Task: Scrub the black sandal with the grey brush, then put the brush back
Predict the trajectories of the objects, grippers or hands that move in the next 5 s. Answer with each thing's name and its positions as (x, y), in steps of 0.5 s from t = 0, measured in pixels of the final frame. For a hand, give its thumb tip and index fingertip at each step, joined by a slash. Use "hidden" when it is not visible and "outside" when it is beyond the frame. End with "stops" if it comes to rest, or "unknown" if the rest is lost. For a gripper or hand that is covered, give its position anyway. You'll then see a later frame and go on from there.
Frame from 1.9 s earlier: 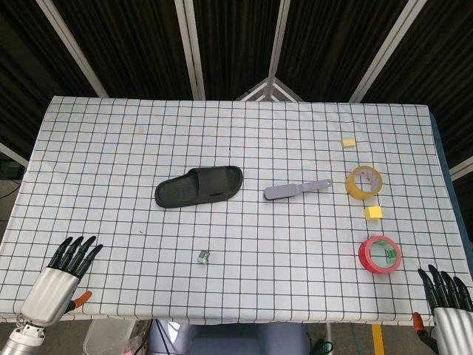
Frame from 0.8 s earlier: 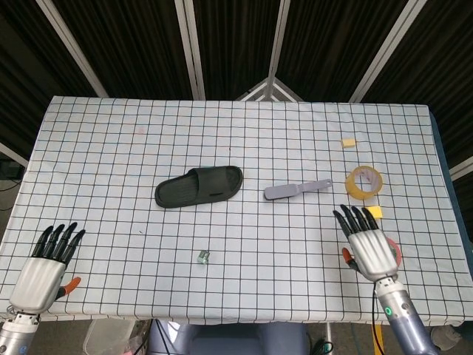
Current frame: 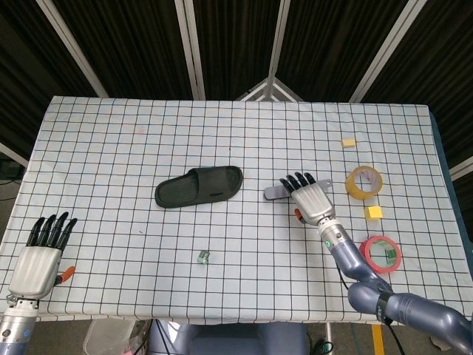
grey brush: (297, 189) (297, 189) (297, 189) (297, 189) (297, 189) (297, 189) (298, 189) (298, 189) (298, 189) (295, 191) (288, 187)
left robot hand: (74, 268)/(76, 219) (69, 262)/(68, 212) (67, 261)/(65, 212) (69, 262)/(67, 212) (70, 262)/(69, 213) (70, 263)/(69, 213) (70, 263)/(69, 213) (70, 263)/(69, 213) (70, 263)/(69, 213) (70, 263)/(69, 213) (82, 253)/(86, 209)
right robot hand: (296, 210)/(281, 180) (280, 203)/(265, 177) (278, 202)/(264, 180) (283, 199)/(271, 180) (285, 199)/(273, 181) (286, 199)/(274, 182) (286, 200)/(274, 182) (285, 200)/(274, 183) (285, 199)/(274, 184) (281, 198)/(272, 184) (274, 196)/(264, 181)

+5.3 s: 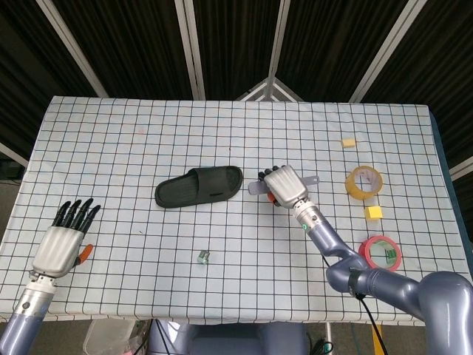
grey brush: (283, 184) (263, 180) (250, 177) (243, 177) (235, 180) (225, 184) (225, 186) (230, 185) (242, 183) (239, 185) (229, 187)
left robot hand: (91, 246)/(100, 206) (124, 227)/(137, 191) (148, 222)/(162, 189) (154, 225)/(170, 195) (150, 224)/(166, 194) stops
right robot hand: (270, 194)/(259, 179) (250, 190)/(239, 174) (237, 188)/(225, 171) (230, 188)/(218, 171) (222, 190)/(211, 173) (211, 192)/(204, 173) (212, 194)/(204, 176) (217, 193)/(209, 174) (227, 191)/(220, 173) (225, 192)/(217, 175) (215, 195)/(207, 176)

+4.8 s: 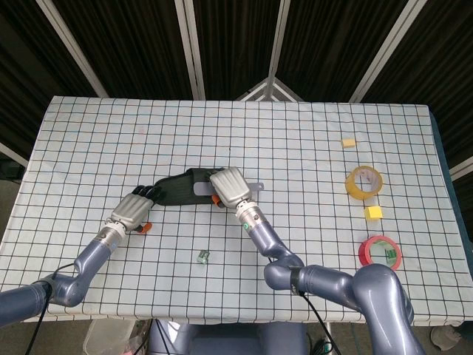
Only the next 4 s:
grey brush: (228, 188) (231, 186) (248, 183) (248, 182) (277, 186) (308, 203) (308, 206) stops
left robot hand: (150, 224)/(166, 193) (150, 224)/(166, 193) (147, 224)/(163, 192) (148, 230)/(164, 190) (140, 231)/(154, 187) (117, 243)/(132, 196) stops
right robot hand: (214, 196)/(206, 177) (216, 195)/(208, 176) (233, 191)/(225, 174) (232, 190)/(225, 172) (262, 193)/(256, 175) (291, 209)/(286, 192) (292, 212)/(285, 195) (294, 214)/(283, 192) (292, 217)/(279, 189)

